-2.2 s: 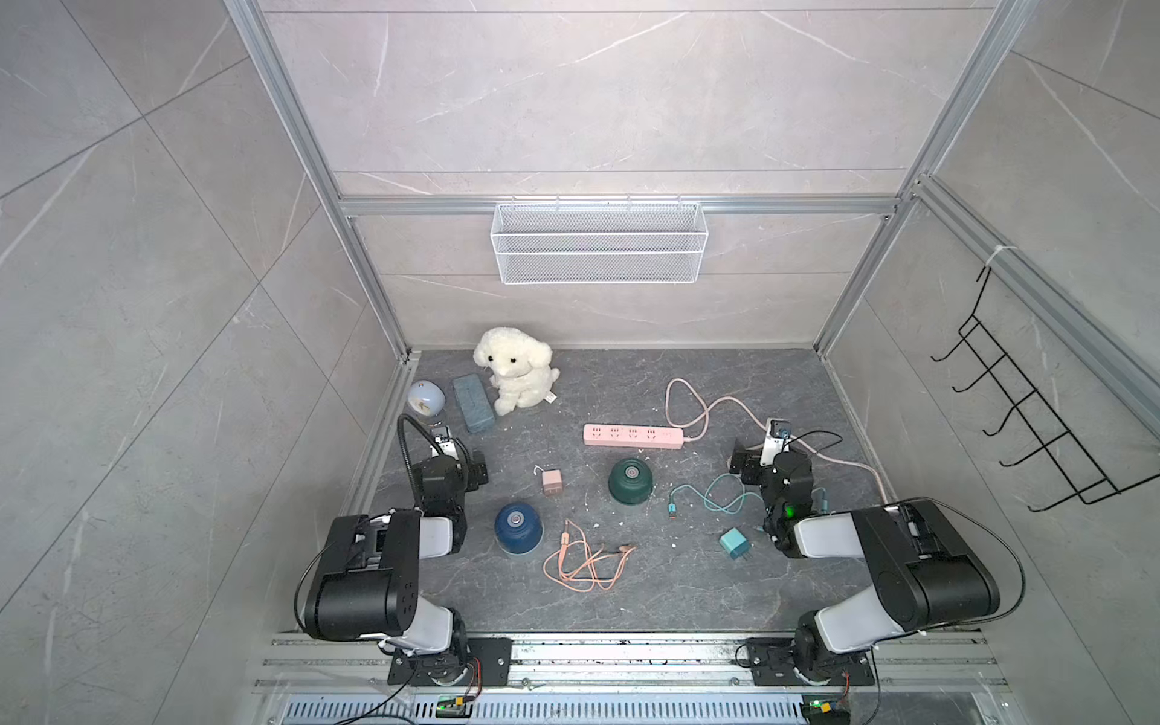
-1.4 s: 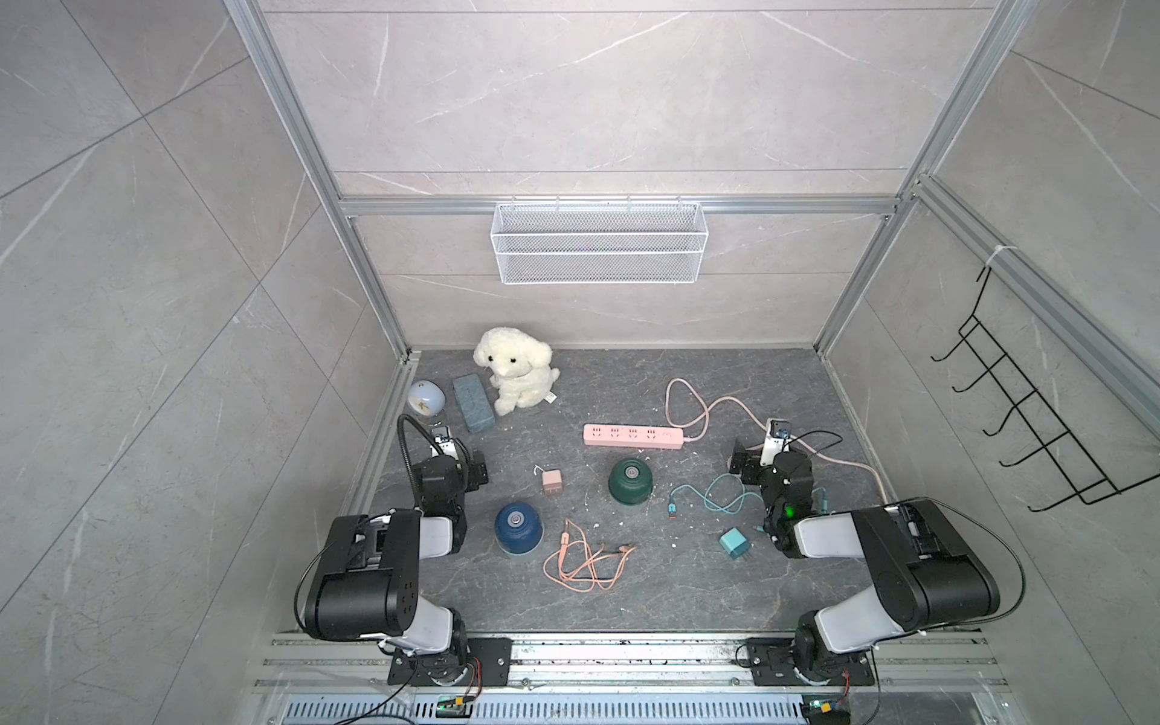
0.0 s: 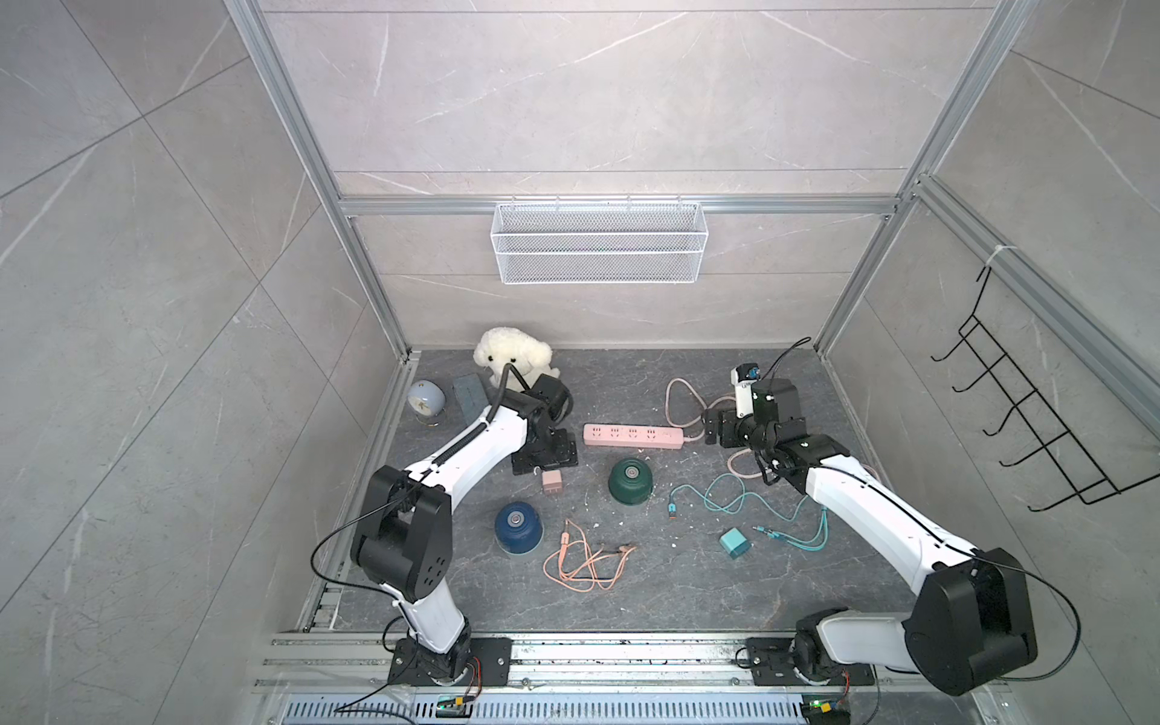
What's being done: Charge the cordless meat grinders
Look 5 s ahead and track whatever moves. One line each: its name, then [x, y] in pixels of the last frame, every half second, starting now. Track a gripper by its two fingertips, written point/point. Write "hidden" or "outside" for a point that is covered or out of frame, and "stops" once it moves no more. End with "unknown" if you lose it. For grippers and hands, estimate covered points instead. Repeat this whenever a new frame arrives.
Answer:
pink USB charger cube: [551, 480] [551, 480] [549, 484] hidden hidden hidden hidden [620, 419] [611, 398] [598, 404] [592, 416]
robot's left gripper: [533, 469]/[570, 463] [539, 491]/[572, 486] [540, 490]/[558, 486] [558, 460]/[576, 462] [605, 438]/[619, 451] [614, 423]/[628, 437] [611, 423]/[626, 438] [610, 418]/[624, 432] [549, 404]/[579, 415] [495, 420]/[525, 416] [490, 424]/[519, 417]
robot's right gripper: [703, 416]/[747, 413] [703, 418]/[747, 414] [698, 421]/[741, 417] [680, 404]/[719, 399] [629, 416]/[656, 410] [612, 426]/[632, 422] [607, 426]/[618, 424] [608, 426]/[615, 424] [600, 398]/[606, 394] [590, 406]/[593, 398] [593, 428]/[593, 419]

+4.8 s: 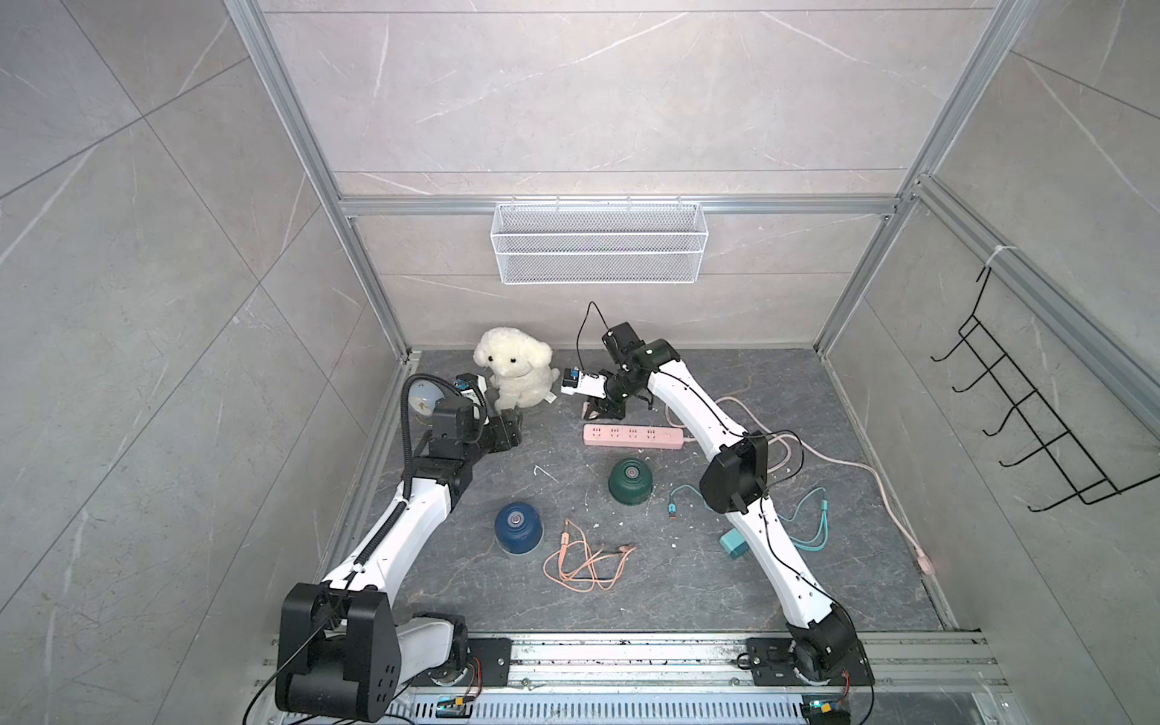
pink USB charger cube: [591, 411] [593, 420] [593, 423] [594, 425] [596, 451] stops
pink power strip: [633, 437] [633, 437] [633, 437] [634, 438] [638, 465] stops
robot's right gripper: [587, 417]/[587, 408] [593, 427]/[593, 418] [593, 430]/[593, 421] [594, 432]/[594, 423] [596, 460]/[596, 452] [592, 462]/[592, 448] [593, 458]/[593, 441] [598, 453]/[597, 445] stops

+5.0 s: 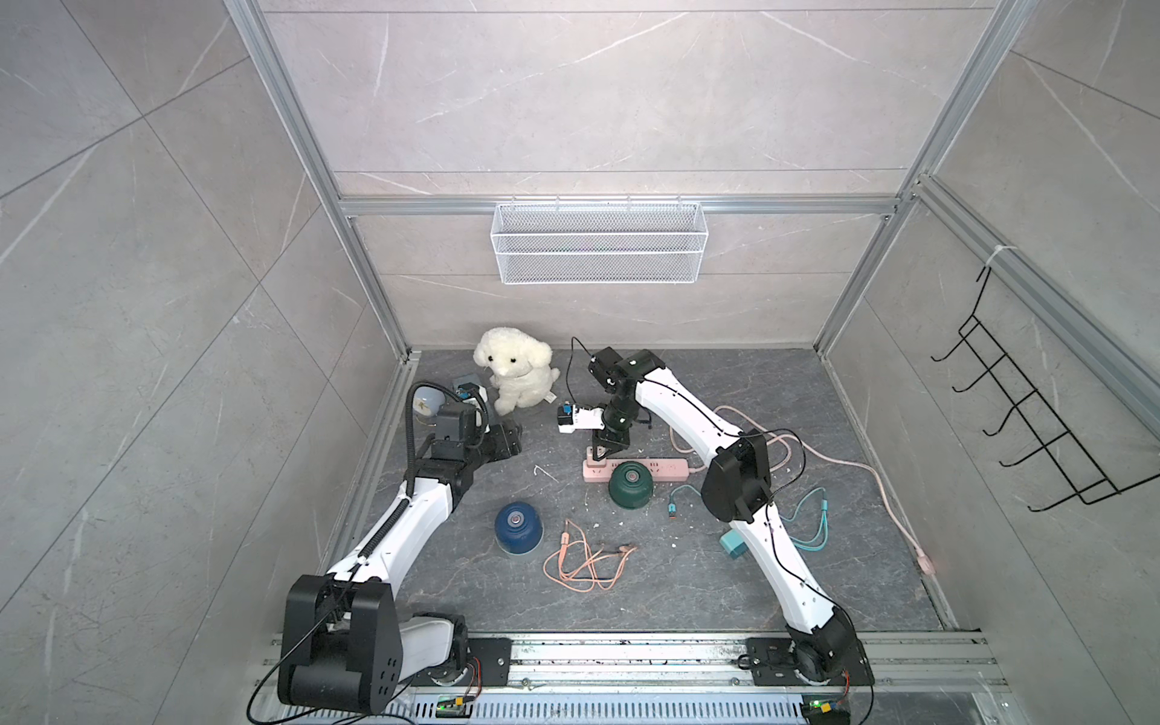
robot's left gripper: [490, 435]/[520, 428] [490, 435]/[519, 428] [489, 435]/[519, 428] [486, 433]/[517, 426] [485, 433]/[516, 426] [484, 440]/[520, 432] [493, 434]/[529, 428] [547, 468]/[583, 475] [593, 519]/[624, 538] [626, 545]/[647, 562] [630, 559]/[634, 562]
robot's right gripper: [597, 458]/[597, 450] [599, 461]/[599, 453] [597, 464]/[596, 455] [582, 454]/[581, 445] [580, 459]/[579, 450] [579, 471]/[581, 434] [594, 450]/[615, 415] [637, 482]/[672, 455] [664, 513]/[702, 502] [662, 524]/[698, 516] [663, 529]/[696, 520]

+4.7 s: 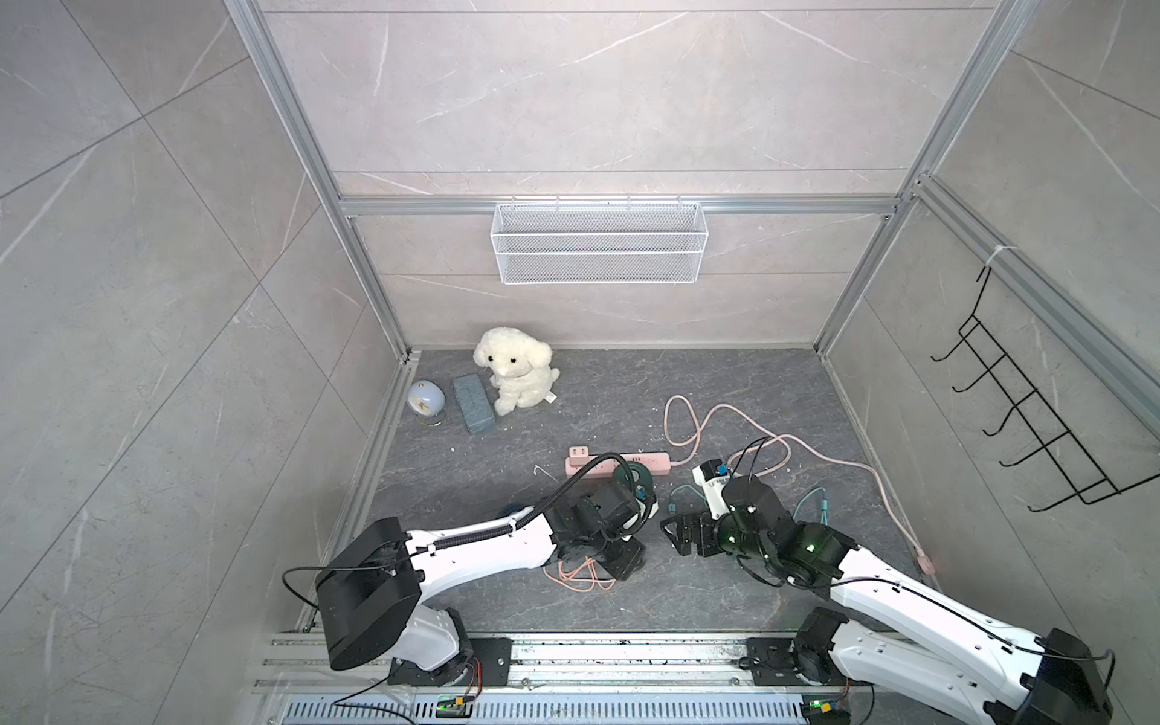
salmon-pink charging cable: [585, 562] [584, 561] [589, 563] [598, 568] [601, 569] [602, 569] [602, 569] [602, 572] [602, 573] [608, 565] [619, 539]
robot's left gripper: [626, 550]/[643, 564] [631, 552]/[632, 553] [631, 527]/[632, 528] [627, 532]/[628, 533] [624, 530]/[625, 531] [623, 530]/[625, 531] [624, 529]/[625, 530] [618, 537]/[619, 538] [618, 537]/[619, 538] [615, 528]/[621, 532] [584, 491]/[612, 513]
robot's right gripper: [662, 525]/[698, 517] [663, 531]/[689, 521] [646, 540]/[660, 517] [622, 534]/[627, 514] [619, 535]/[621, 523] [620, 538]/[623, 523] [621, 532]/[624, 520] [619, 530]/[621, 509] [616, 533]/[618, 515] [614, 522]/[614, 519] [625, 480]/[625, 478]

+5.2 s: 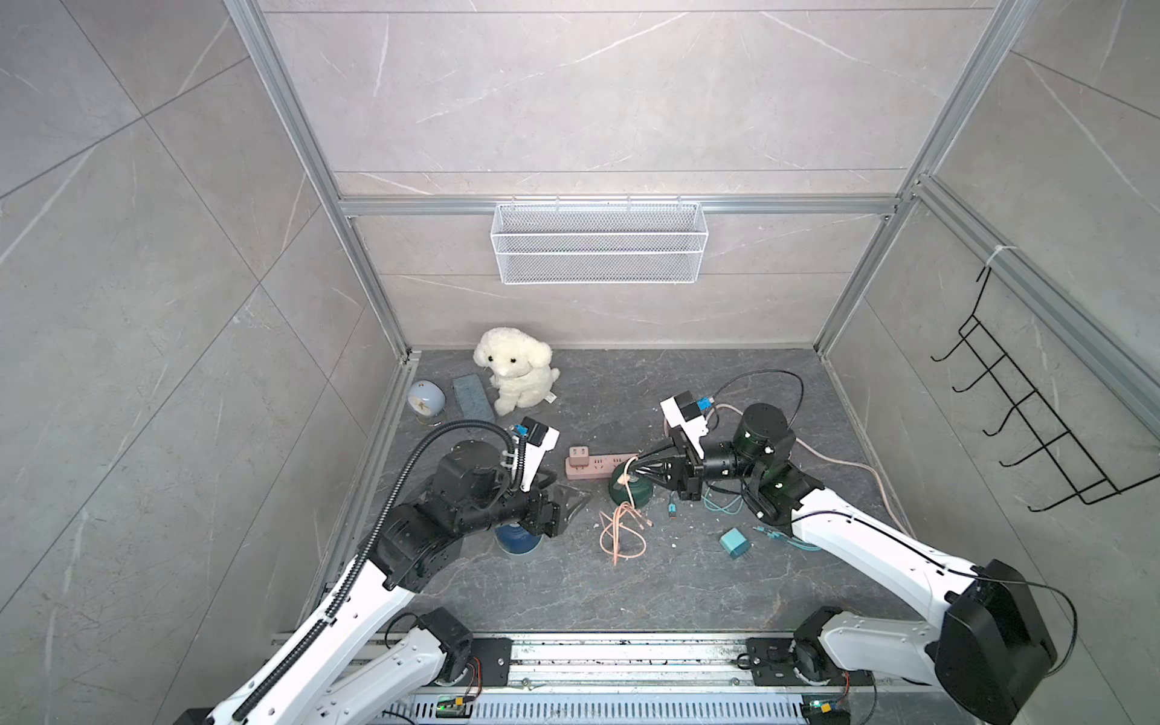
salmon-pink charging cable: [623, 522] [627, 527] [620, 495] [620, 497] [602, 506] [584, 516] [570, 527] [575, 542] stops
robot's left gripper: [558, 476]/[590, 495] [531, 477]/[567, 491] [525, 474]/[561, 485] [519, 470]/[556, 481] [515, 469]/[553, 478] [482, 463]/[522, 462] [516, 467]/[548, 472] [547, 453]/[570, 468] [572, 461]/[579, 467] stops
robot's right gripper: [626, 467]/[626, 466] [629, 440]/[628, 440] [633, 412]/[633, 412] [633, 419]/[633, 419] [631, 423]/[632, 423] [572, 454]/[573, 453] [564, 470]/[565, 466] [586, 470]/[587, 466] [587, 473]/[587, 470] [590, 488]/[591, 475] [596, 485]/[596, 476]

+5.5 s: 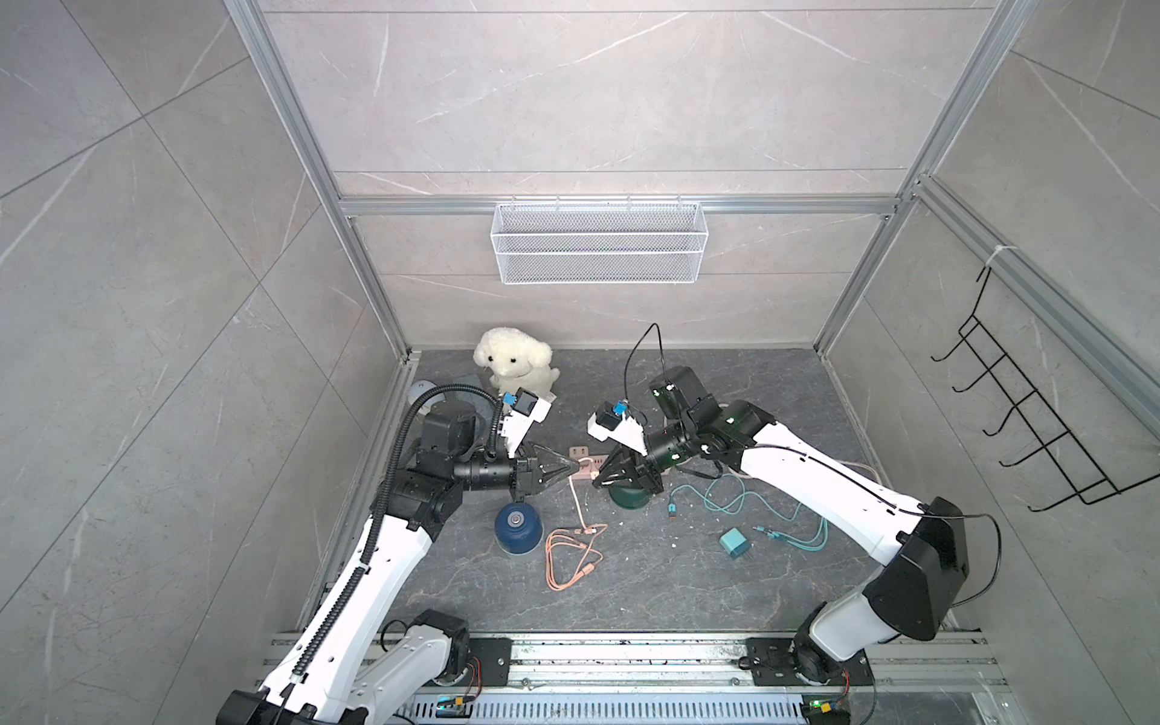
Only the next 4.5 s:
robot's left gripper: [577, 466]/[577, 466] [578, 463]/[586, 472] [594, 467]/[598, 473] [594, 471]/[595, 473] [565, 445]/[568, 446] stops
robot's right gripper: [594, 484]/[594, 481] [597, 485]/[596, 482] [595, 483]/[594, 481] [595, 487]/[595, 480] [619, 456]/[627, 446] [636, 449]/[648, 442] stops

